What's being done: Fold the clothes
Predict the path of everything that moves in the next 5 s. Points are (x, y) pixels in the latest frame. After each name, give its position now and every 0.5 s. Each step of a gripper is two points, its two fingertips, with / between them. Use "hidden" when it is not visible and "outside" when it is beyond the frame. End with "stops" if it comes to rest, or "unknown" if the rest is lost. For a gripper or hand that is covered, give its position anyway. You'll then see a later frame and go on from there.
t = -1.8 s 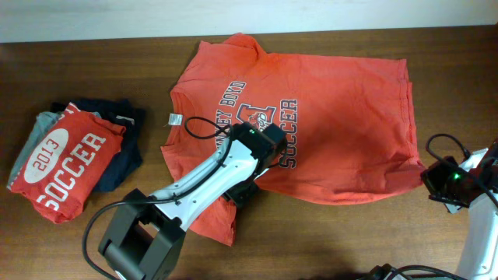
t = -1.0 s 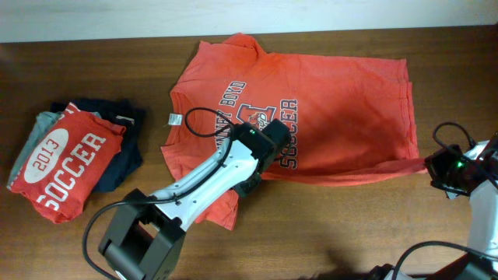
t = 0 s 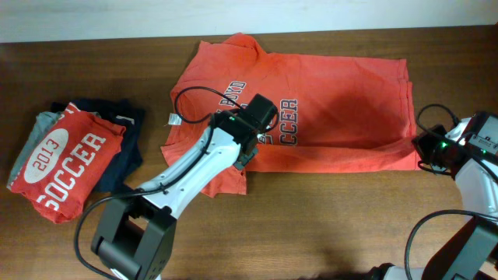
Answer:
robot's left gripper: (226, 146)/(227, 148) (222, 145)/(224, 147) (223, 147)/(225, 149) (218, 139)/(228, 147) (206, 109)/(222, 120) (203, 118)/(219, 129) (203, 118)/(219, 129) (202, 117)/(220, 130) (204, 118)/(222, 131) (208, 120)/(222, 129) (272, 113)/(276, 116)
robot's right gripper: (416, 141)/(416, 141) (421, 141)/(422, 141) (417, 144)/(418, 144) (416, 130)/(421, 139) (417, 121)/(429, 140) (420, 126)/(435, 150) (419, 125)/(436, 153) (412, 136)/(427, 167) (415, 124)/(428, 154) (423, 118)/(439, 146) (417, 122)/(433, 150)

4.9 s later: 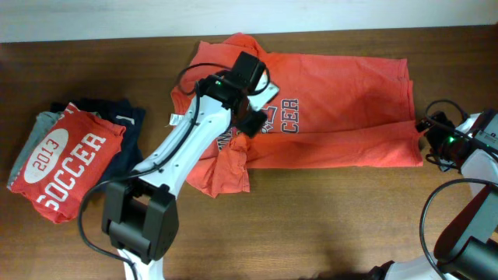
robot's left gripper: (250, 119)/(257, 124) (325, 134)/(328, 137) (312, 148)/(318, 153) (248, 150)/(258, 154) (246, 171)/(257, 179) (238, 184)/(248, 192) (232, 195)/(232, 195) (205, 154)/(205, 154) (196, 118)/(196, 118) (186, 95)/(186, 95) (193, 88)/(197, 91)
robot's right gripper: (418, 121)/(434, 149) (408, 131)/(422, 160) (400, 123)/(411, 151) (397, 120)/(407, 147) stops

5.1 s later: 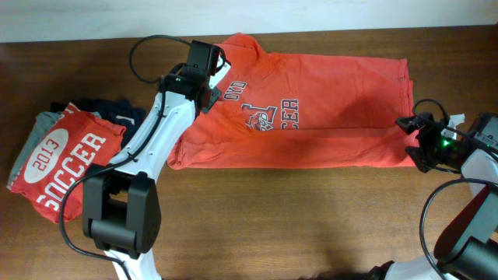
robot's left gripper: (191, 85)/(199, 91) (171, 105)/(199, 117) (177, 149)/(202, 150) (167, 149)/(185, 147) (185, 152)/(187, 152) (184, 146)/(184, 146) (184, 146)/(184, 146) (184, 146)/(184, 146) (184, 146)/(184, 146) (180, 147)/(180, 147) (178, 148)/(178, 148)
robot's right gripper: (397, 121)/(406, 148) (395, 123)/(405, 150) (393, 129)/(406, 154) (393, 129)/(407, 154) (394, 130)/(407, 155) (406, 148)/(408, 151) (419, 160)/(419, 160) (412, 154)/(423, 172) (416, 164)/(416, 164) (421, 168)/(421, 168) (431, 178)/(431, 178)

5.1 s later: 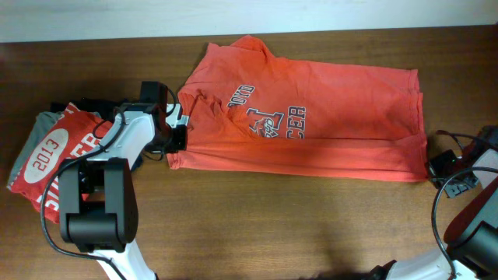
robot's left gripper: (178, 148)/(178, 148) (162, 121)/(176, 120) (184, 102)/(196, 104) (196, 117)/(206, 119) (197, 121)/(206, 123) stops
robot's right gripper: (431, 178)/(431, 179) (434, 161)/(444, 176) (395, 117)/(404, 126) (285, 106)/(302, 101) (249, 108)/(266, 107) (238, 114)/(252, 114) (238, 113)/(248, 114) (233, 109)/(242, 110) (243, 112)/(243, 113) (253, 100)/(254, 100) (255, 99)/(265, 102)

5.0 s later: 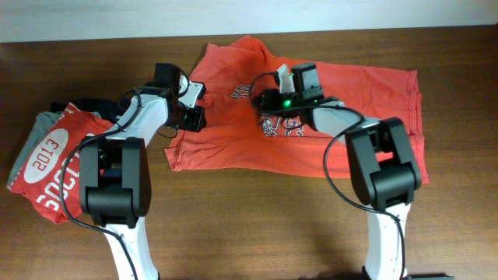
red soccer T-shirt: (297, 114) (297, 114) (297, 114) (297, 114) (297, 114) (298, 115) (298, 115) (298, 115) (297, 123) (301, 139) (305, 148)
robot's left gripper: (196, 123)/(206, 125) (184, 85)/(206, 89) (177, 99)/(200, 100) (173, 163)/(197, 157) (175, 174)/(198, 163) (181, 168)/(187, 165) (183, 167)/(187, 165) (183, 167)/(187, 165) (183, 169)/(185, 168) (180, 195)/(182, 195) (183, 205)/(184, 204)
robot's right gripper: (255, 99)/(265, 102) (348, 75)/(362, 81) (397, 120)/(418, 137) (402, 156)/(430, 182) (390, 168)/(417, 194) (390, 168)/(416, 195) (398, 167)/(421, 195) (406, 165)/(422, 190) (415, 179)/(415, 179) (435, 205)/(435, 205) (434, 205)/(434, 206)

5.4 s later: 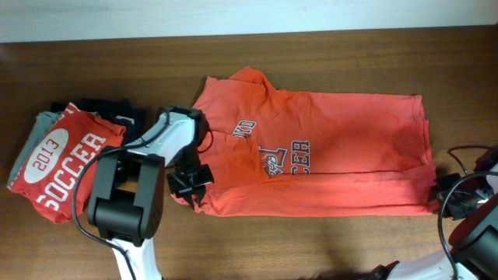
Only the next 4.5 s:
robot's left gripper: (194, 209)/(198, 208) (179, 213)/(192, 210) (162, 189)/(178, 186) (178, 70)/(211, 72) (198, 76)/(223, 81) (207, 81)/(223, 84) (223, 76)/(223, 76) (222, 98)/(222, 98) (224, 118)/(228, 119) (216, 78)/(234, 85)
robot's right gripper: (430, 201)/(436, 213) (447, 182)/(456, 201) (443, 159)/(452, 177) (413, 95)/(424, 107) (384, 103)/(397, 113) (385, 111)/(399, 122) (385, 116)/(398, 127) (385, 116)/(398, 126) stops

